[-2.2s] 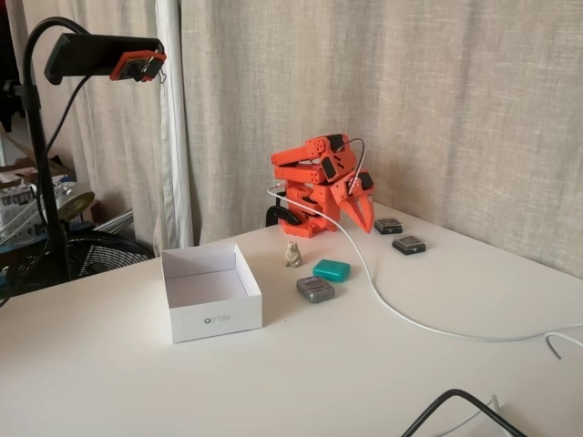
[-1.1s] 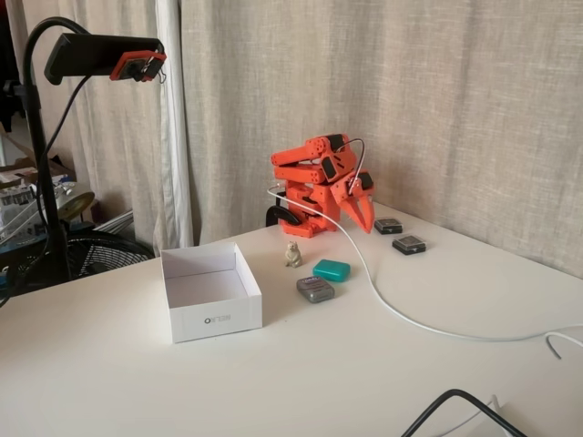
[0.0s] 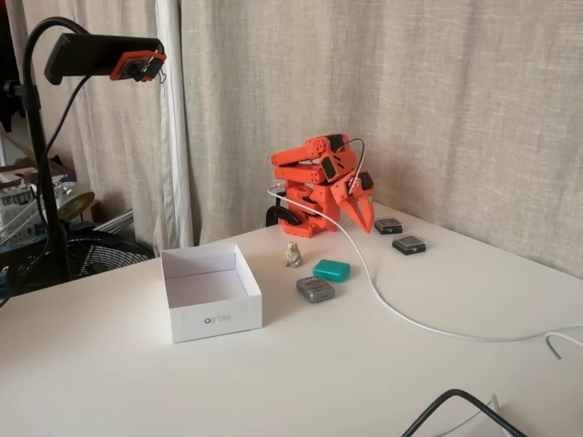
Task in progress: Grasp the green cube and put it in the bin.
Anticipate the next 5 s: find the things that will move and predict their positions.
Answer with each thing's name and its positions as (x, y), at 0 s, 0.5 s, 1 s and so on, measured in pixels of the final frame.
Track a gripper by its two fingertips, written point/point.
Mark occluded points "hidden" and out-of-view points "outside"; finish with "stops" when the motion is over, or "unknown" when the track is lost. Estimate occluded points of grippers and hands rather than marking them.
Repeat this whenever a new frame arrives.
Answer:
gripper: (369, 234)/(369, 234) (397, 218)/(414, 203) (455, 144)/(484, 108) (406, 152)/(437, 129) (346, 225)/(342, 254) (327, 246)/(312, 276) (330, 256)/(319, 286) (335, 259)/(328, 289) (332, 265)/(327, 285) (332, 266)/(329, 281) (354, 267)/(354, 267)

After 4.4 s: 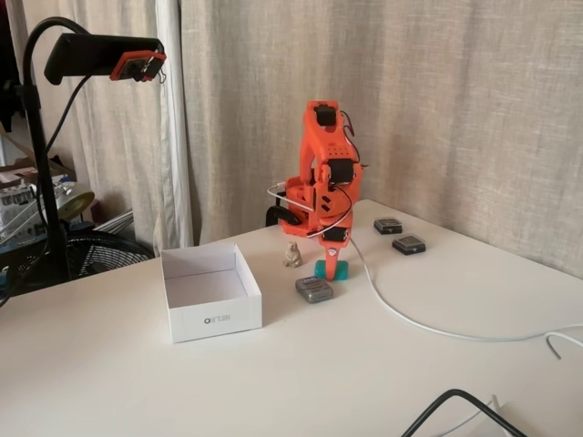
teal green case: (332, 269) (334, 274) (334, 276) (334, 276) (334, 276) (337, 275) (343, 272) (299, 249) (220, 218) hidden hidden
gripper: (332, 266)/(329, 281) (347, 271)/(347, 272) (345, 263)/(346, 267) (336, 260)/(338, 278) (331, 274)/(331, 298) (332, 277)/(333, 291) (338, 275)/(340, 289) (328, 261)/(328, 268) (215, 239)/(205, 233) (198, 272)/(186, 269) (235, 268)/(231, 263)

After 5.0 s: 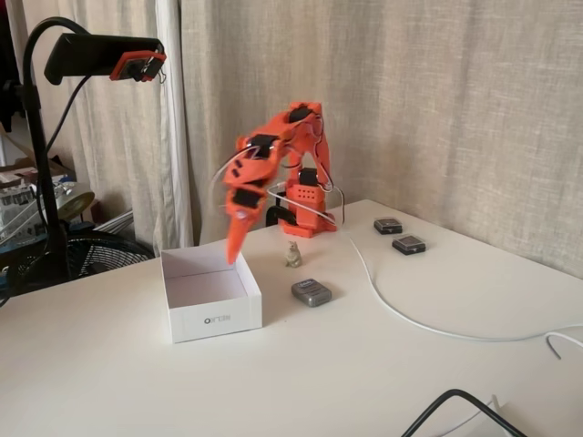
gripper: (235, 268)/(231, 263) (394, 193)/(407, 169) (382, 219)/(397, 201) (363, 238)/(373, 233) (363, 236)/(363, 236) stops

